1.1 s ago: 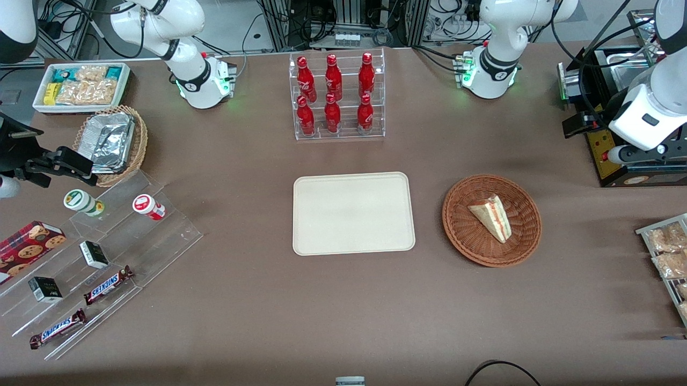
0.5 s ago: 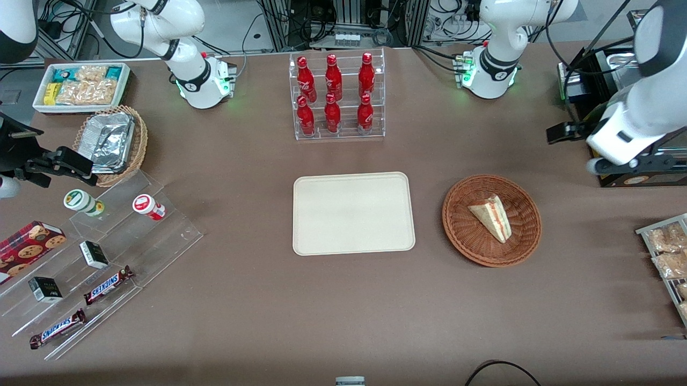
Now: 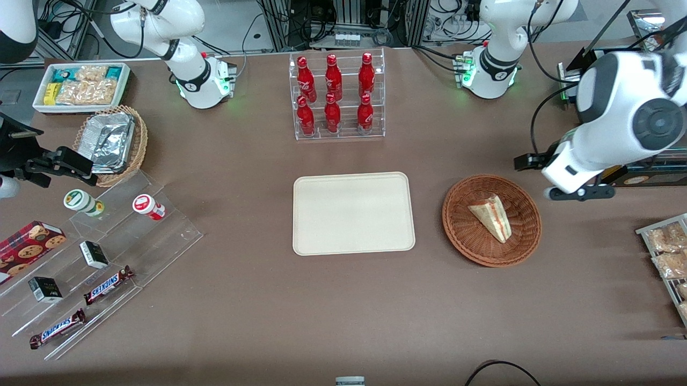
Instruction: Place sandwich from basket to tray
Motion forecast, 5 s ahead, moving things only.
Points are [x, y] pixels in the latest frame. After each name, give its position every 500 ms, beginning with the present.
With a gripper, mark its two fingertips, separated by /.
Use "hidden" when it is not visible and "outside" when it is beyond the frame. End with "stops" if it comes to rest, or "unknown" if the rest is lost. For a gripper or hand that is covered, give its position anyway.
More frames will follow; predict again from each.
triangular sandwich: [492, 217] [492, 217] [492, 217] [492, 217] [492, 217] [491, 217] [483, 207] [448, 205] [398, 208] [364, 209] [353, 211]
gripper: [520, 167]/[556, 165] [492, 190]/[523, 185] [488, 204]/[513, 190] [481, 213]/[500, 194] [478, 216]/[497, 198] [484, 212]/[492, 205] [482, 192]/[486, 190] [442, 185]/[447, 184] [392, 188]/[397, 186] [354, 191]/[359, 190] [349, 197]/[353, 196]

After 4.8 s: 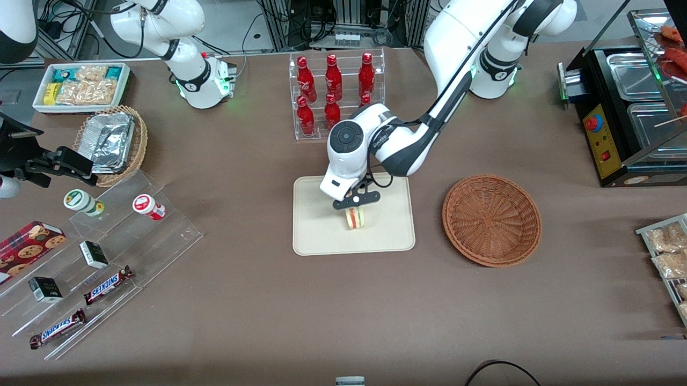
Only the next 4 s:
gripper: [349, 193]/[354, 192] [348, 199]/[352, 198] [344, 200]/[357, 197] [337, 199]/[365, 192] [363, 183]/[395, 176] [413, 187]/[448, 179] [454, 193]/[490, 185] [506, 169]/[546, 166] [550, 143]/[592, 141]

